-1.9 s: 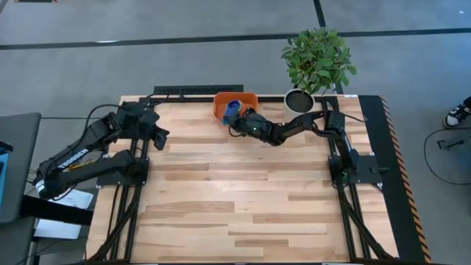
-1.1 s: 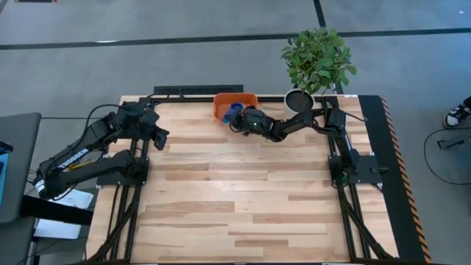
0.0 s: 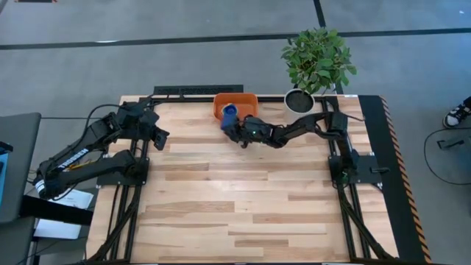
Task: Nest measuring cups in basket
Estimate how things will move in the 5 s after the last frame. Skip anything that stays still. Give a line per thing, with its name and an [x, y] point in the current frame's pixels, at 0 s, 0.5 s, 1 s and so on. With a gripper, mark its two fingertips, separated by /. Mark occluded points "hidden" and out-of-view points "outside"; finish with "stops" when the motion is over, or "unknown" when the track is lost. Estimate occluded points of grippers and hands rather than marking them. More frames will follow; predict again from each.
robot's left gripper: [169, 133]/[169, 133] [170, 130]/[170, 130] [185, 114]/[185, 114] [178, 108]/[178, 108] [169, 112]/[169, 112] [171, 124]/[171, 124] [182, 132]/[182, 132] [183, 124]/[183, 124] [185, 115]/[185, 115] [180, 113]/[180, 113] [185, 127]/[185, 127]
robot's right gripper: [220, 128]/[223, 132] [231, 126]/[234, 129] [234, 139]/[234, 138] [261, 148]/[261, 146] [280, 142]/[280, 141] [285, 152]/[285, 152] [288, 152]/[288, 152] [286, 135]/[286, 135] [287, 130]/[287, 130] [288, 142]/[288, 141] [290, 161]/[290, 161]

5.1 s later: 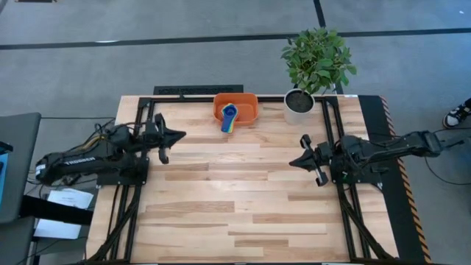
robot's left gripper: [185, 131]/[185, 131] [187, 141]/[187, 141] [179, 140]/[179, 140] [179, 142]/[179, 142] [182, 146]/[182, 146] [183, 147]/[183, 147] [183, 150]/[183, 150] [185, 155]/[185, 155] [185, 157]/[185, 157] stops
robot's right gripper: [290, 163]/[290, 163] [290, 162]/[290, 161] [303, 155]/[303, 154] [300, 155]/[300, 155] [300, 155]/[300, 155] [299, 155]/[299, 155] [297, 159]/[297, 158] stops

